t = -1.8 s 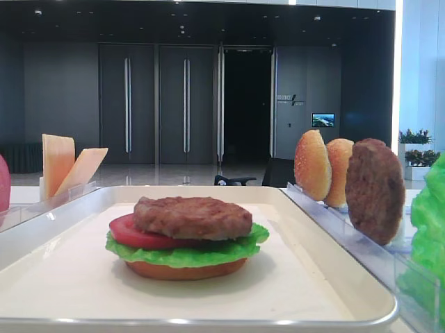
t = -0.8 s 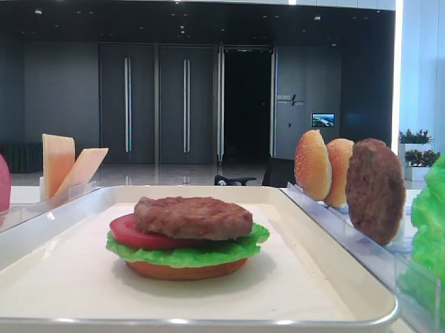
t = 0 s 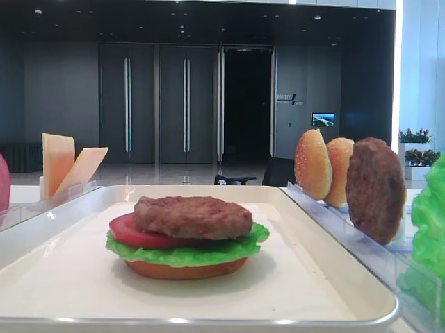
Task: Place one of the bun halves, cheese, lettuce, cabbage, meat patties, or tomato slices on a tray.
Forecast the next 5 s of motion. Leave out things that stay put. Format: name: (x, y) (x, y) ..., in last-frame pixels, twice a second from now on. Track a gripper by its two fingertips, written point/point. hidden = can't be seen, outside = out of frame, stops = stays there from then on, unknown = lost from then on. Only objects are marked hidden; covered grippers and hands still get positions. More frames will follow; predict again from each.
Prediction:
orange cheese slice: (79, 175) (79, 175) (79, 175) (79, 175) (79, 175) (79, 175) (79, 175) (79, 175) (79, 174) (77, 174) (88, 143)
robot's left gripper: outside outside outside/(9, 123) outside/(11, 123) (17, 125)/(67, 123) (68, 122)/(118, 119) (68, 120)/(117, 118) (76, 140)/(124, 139) (69, 159)/(116, 161) (74, 159)/(94, 161) (81, 158)/(84, 158)

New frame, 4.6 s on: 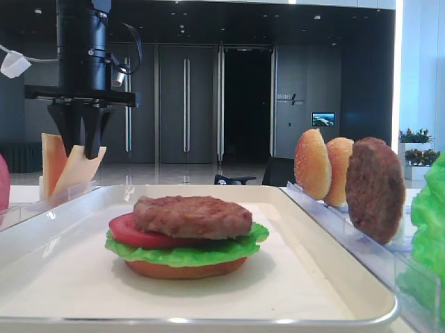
orange cheese slice: (77, 173) (91, 135) (97, 75) (73, 33) (103, 55) (156, 113) (179, 155) (187, 175) (179, 184) (172, 194) (171, 200)
robot's left gripper: (76, 160)/(90, 161) (84, 147)/(87, 147) (88, 53)/(91, 53) outside (80, 24)/(82, 20) (141, 86)/(143, 81) (165, 129)/(167, 125) (173, 149)/(175, 146) (169, 158)/(171, 155) (148, 190)/(185, 134) (113, 174)/(161, 125)

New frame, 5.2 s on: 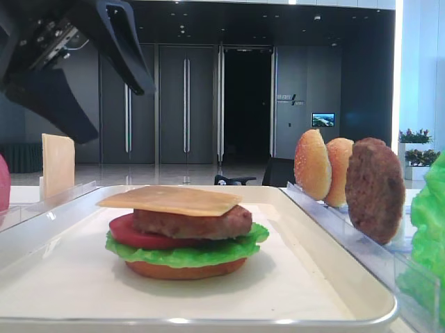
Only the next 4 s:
robot's left gripper: (98, 143)/(147, 102) outside/(36, 74) outside outside outside stops

